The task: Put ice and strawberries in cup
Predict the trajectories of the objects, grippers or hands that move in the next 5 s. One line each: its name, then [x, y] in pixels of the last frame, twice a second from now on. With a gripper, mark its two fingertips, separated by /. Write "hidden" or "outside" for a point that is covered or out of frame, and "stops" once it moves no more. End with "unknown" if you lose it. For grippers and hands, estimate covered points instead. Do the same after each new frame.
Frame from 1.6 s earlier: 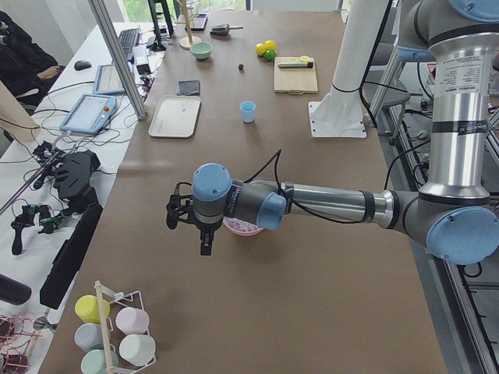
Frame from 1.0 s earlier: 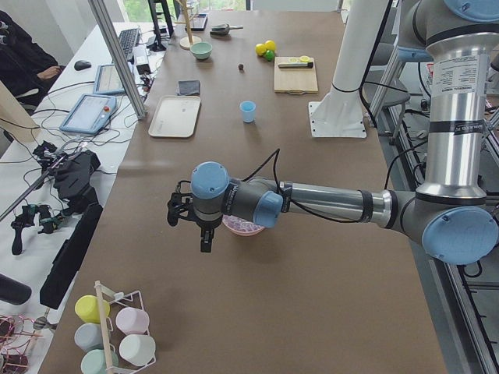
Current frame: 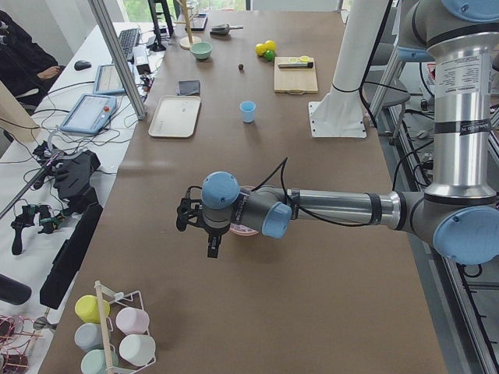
robot's left gripper: [214, 252]/[218, 225] [220, 257]/[224, 229] [222, 251]/[225, 223] [222, 241]/[226, 214] [221, 223]/[225, 199] [231, 210]/[233, 190] [241, 217]/[244, 198] [241, 219]/[244, 203] stops

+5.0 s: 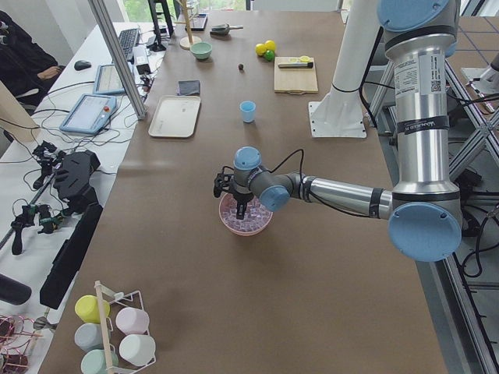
clear ice cube: [242, 214] [242, 214] [242, 214] [240, 214] [237, 214] [232, 206] [227, 183] [223, 147] [232, 130] [241, 113] [247, 104]
robot's left gripper: [240, 219]/[242, 206] [240, 218]/[242, 208] [240, 215]/[241, 210] [238, 215]/[239, 210] [232, 212]/[233, 207] [230, 208]/[233, 202] [219, 189]/[222, 183] [220, 138]/[221, 133] [237, 106]/[238, 102] [244, 100]/[245, 96] [243, 103]/[245, 99]

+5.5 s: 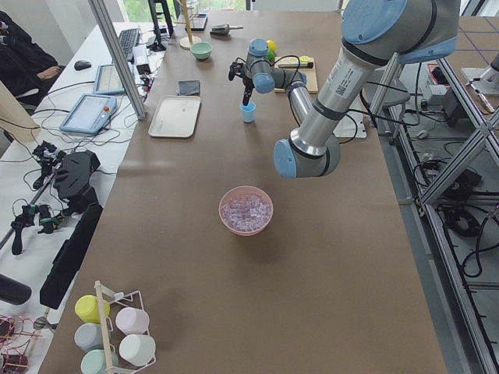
robot's left gripper: [245, 105]/[248, 95] [240, 103]/[243, 89] [226, 136]/[233, 123] [230, 193]/[237, 174] [234, 215]/[237, 194] [241, 213]/[242, 194] [244, 217]/[246, 201] [246, 216]/[247, 206] [251, 217]/[252, 207] [252, 220]/[253, 210] [253, 218]/[254, 211]

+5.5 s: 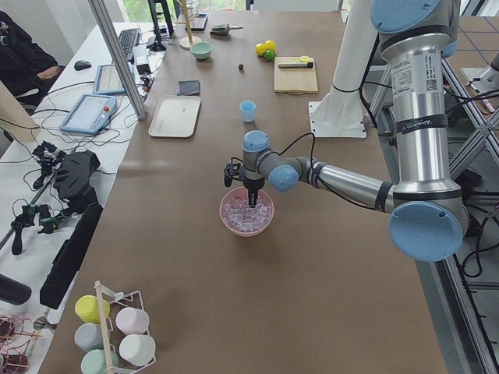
clear ice cube: [253, 206] [241, 175] [229, 144] [221, 117] [235, 108] [244, 104] [247, 106] hidden hidden hidden hidden
robot's left gripper: [252, 208]/[252, 203] [242, 206]/[243, 200] [222, 176]/[223, 171] [223, 113]/[223, 108] [237, 102]/[237, 97] [244, 103]/[244, 98] [247, 105]/[248, 100] [247, 107]/[248, 96] [239, 109]/[240, 94] [226, 147]/[234, 133] [232, 197]/[241, 180]

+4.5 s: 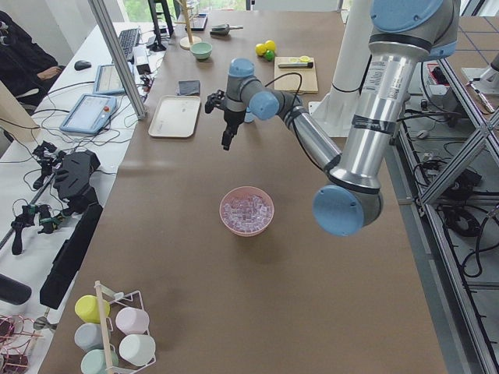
robot's left gripper: [226, 150]/[234, 136] [232, 199]/[241, 181] [242, 220]/[249, 202] [244, 218]/[248, 202] [248, 215]/[250, 204] [252, 217]/[255, 202] [256, 218]/[259, 203] [257, 220]/[260, 205] [258, 219]/[261, 205] [260, 218]/[263, 207] [262, 218]/[264, 207]

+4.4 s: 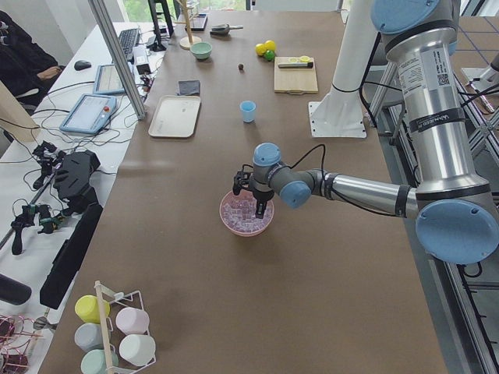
clear ice cube: [260, 216] [260, 216] [261, 216] [262, 214] [252, 207] [235, 196] [218, 185] [217, 155] [234, 103] [240, 100] [243, 104]
robot's left gripper: [260, 218]/[262, 207] [261, 218]/[264, 207] [262, 218]/[265, 208] [263, 217]/[265, 210] [265, 211]/[267, 206] [260, 212]/[262, 206] [233, 214]/[236, 209] [209, 141]/[211, 136] [234, 97]/[235, 92] [240, 100]/[241, 96] [241, 105]/[242, 101]

